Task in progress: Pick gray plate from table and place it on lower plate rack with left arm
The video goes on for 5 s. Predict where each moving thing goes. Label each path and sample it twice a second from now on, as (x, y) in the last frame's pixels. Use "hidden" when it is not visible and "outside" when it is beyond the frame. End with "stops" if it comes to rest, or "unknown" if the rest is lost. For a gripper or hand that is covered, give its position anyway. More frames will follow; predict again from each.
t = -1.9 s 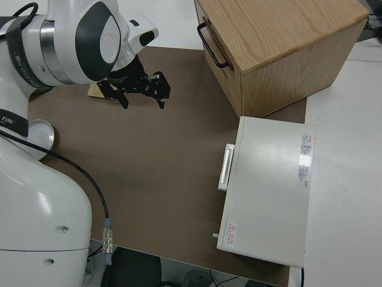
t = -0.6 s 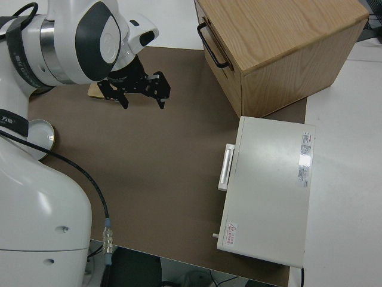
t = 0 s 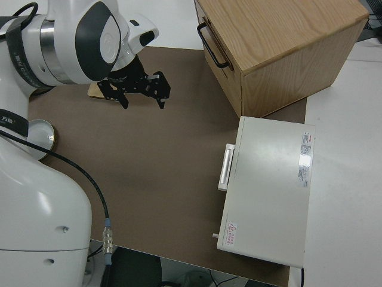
gray plate: (34, 141) (34, 141) (34, 141) (35, 140) (35, 140) (34, 138) (29, 133) (26, 130) hidden hidden hidden

